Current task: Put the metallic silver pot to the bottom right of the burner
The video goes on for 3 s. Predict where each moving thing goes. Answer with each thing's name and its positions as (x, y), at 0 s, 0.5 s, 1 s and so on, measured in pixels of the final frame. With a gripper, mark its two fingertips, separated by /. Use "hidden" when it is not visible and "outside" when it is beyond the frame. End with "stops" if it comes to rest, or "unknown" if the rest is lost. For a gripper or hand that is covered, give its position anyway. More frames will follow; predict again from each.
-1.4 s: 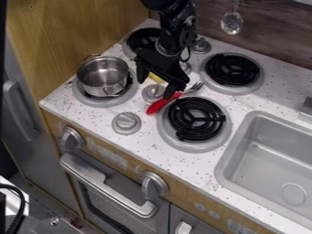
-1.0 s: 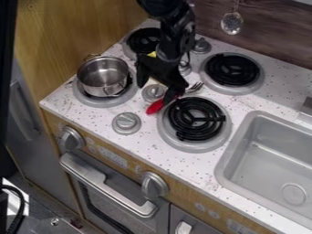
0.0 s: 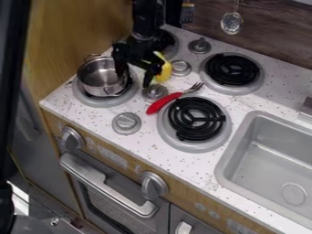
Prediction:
silver metal pot: (103, 76) (104, 74) (103, 76) (149, 97) (186, 121) (199, 115) (193, 113)
black robot gripper: (120, 77)/(145, 87) (122, 80)/(131, 86) (122, 83)/(127, 88) (169, 110)/(173, 117) (208, 137)/(213, 144) (218, 132)/(224, 138) (210, 128)/(215, 136)

